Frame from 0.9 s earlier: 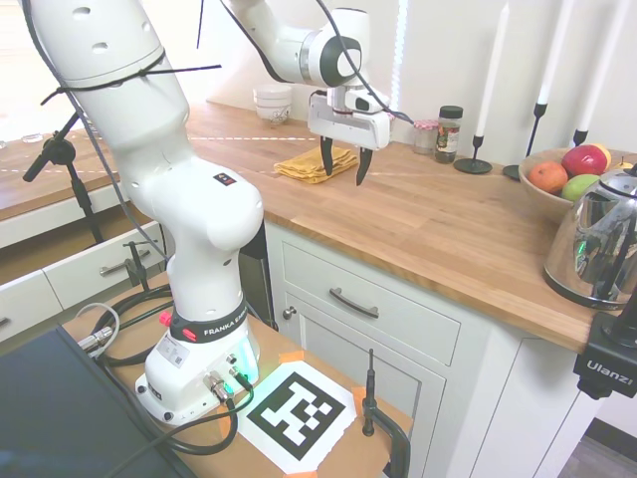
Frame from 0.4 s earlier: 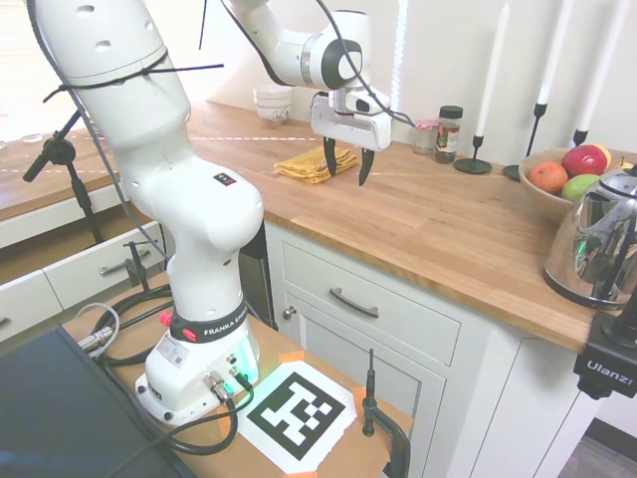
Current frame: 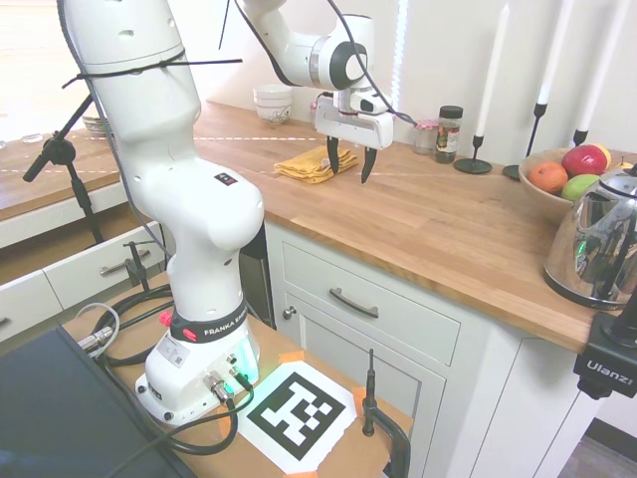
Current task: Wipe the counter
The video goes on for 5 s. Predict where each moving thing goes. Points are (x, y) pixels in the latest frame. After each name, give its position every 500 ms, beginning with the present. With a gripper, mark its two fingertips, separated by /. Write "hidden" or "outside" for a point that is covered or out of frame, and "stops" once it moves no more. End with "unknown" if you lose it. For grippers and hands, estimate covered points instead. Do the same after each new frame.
yellow cloth: (317, 164) (317, 164) (317, 164) (318, 164) (319, 164) (322, 164) (324, 163) (324, 163) (341, 166) (380, 176) (419, 188)
robot gripper: (335, 173)/(363, 183) (323, 160)/(350, 167) (309, 148)/(334, 153) (308, 154)/(332, 159) (309, 158)/(330, 164) (315, 157)/(330, 163) (321, 156)/(330, 161) (322, 156)/(329, 161) (340, 158)/(347, 164) (379, 165)/(385, 173) (418, 176)/(425, 185)

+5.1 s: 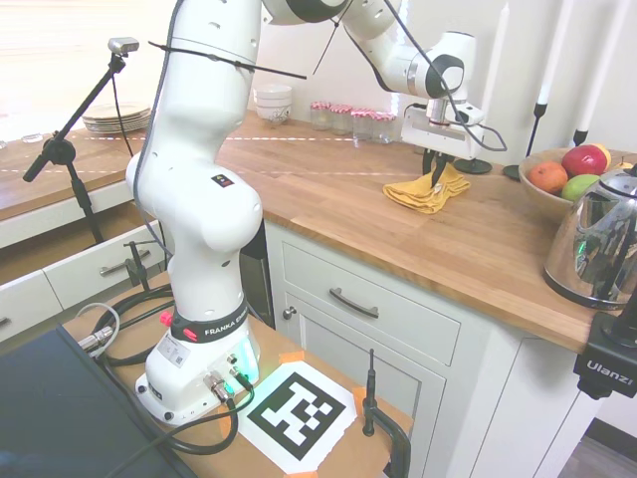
yellow cloth: (427, 190) (457, 198) (476, 204) (446, 195) (416, 187) (384, 178) (350, 169) (317, 159) (312, 158) (307, 157) (302, 156)
robot gripper: (426, 178)/(433, 187) (457, 183)/(464, 193) (475, 192)/(482, 201) (444, 184)/(451, 192) (414, 176)/(421, 184) (381, 168)/(389, 175) (347, 160)/(355, 166) (313, 151)/(320, 156) (307, 151)/(316, 156) (301, 151)/(312, 155) (295, 150)/(308, 154)

